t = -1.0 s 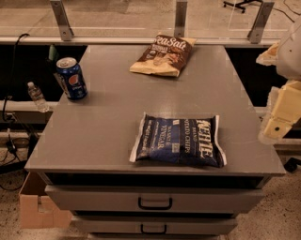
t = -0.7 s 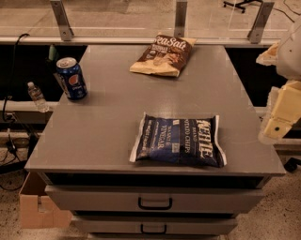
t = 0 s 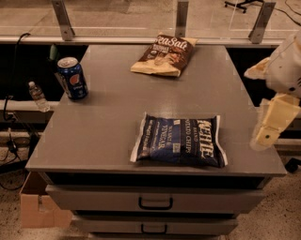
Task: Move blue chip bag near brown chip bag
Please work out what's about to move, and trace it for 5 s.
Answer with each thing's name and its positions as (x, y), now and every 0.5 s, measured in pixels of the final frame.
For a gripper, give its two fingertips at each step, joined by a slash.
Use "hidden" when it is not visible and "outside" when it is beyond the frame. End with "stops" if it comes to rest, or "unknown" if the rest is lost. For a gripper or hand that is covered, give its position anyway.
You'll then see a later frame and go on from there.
blue chip bag: (178, 141) (178, 141) (178, 141) (178, 141) (176, 139) (176, 134) (182, 125) (187, 116) (192, 94) (192, 91) (194, 79)
robot gripper: (245, 75)/(256, 147) (223, 85)/(235, 153) (202, 96)/(214, 159) (186, 108)/(197, 161) (184, 115)/(190, 153) (187, 116)/(188, 142) (193, 110)/(193, 132) (200, 103)/(199, 122) (207, 83)/(205, 99) (207, 80)/(204, 96) (209, 69)/(206, 85)

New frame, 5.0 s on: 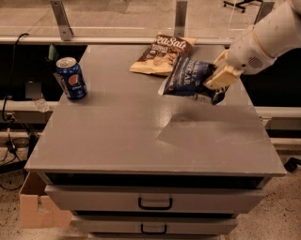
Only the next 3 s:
blue chip bag: (194, 79) (201, 62) (205, 51) (202, 48) (202, 52) (201, 58) (201, 65)
robot gripper: (209, 69)/(206, 85) (216, 53)/(213, 68) (219, 42)/(216, 56) (216, 40)/(213, 53) (218, 34)/(213, 57) (222, 27)/(214, 64) (226, 20)/(216, 70)

